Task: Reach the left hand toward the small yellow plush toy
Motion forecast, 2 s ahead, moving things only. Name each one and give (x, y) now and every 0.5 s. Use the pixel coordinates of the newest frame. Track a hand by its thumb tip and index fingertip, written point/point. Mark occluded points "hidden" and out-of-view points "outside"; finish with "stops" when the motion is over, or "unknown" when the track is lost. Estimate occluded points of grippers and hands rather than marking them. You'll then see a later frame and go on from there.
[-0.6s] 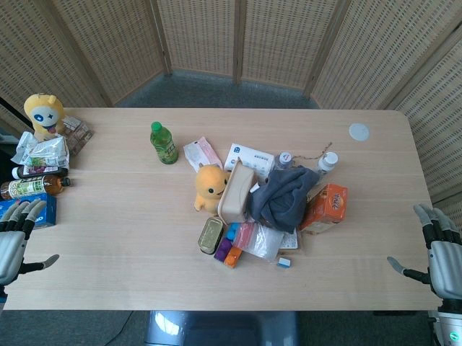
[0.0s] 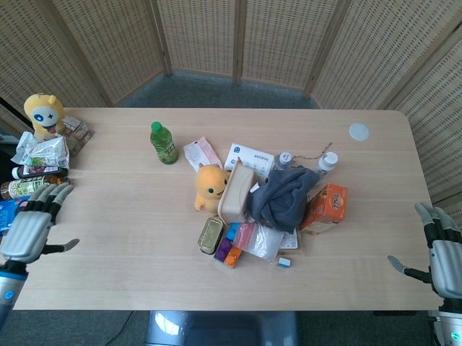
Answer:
left robot hand: (79, 240)/(73, 186) (152, 206)/(165, 157) (195, 200)/(217, 156) (206, 204)/(227, 167) (204, 201)/(218, 175)
right robot hand: (388, 257)/(417, 205) (390, 257)/(418, 204) (394, 255)/(425, 203) (400, 253)/(433, 201) (402, 253)/(434, 200)

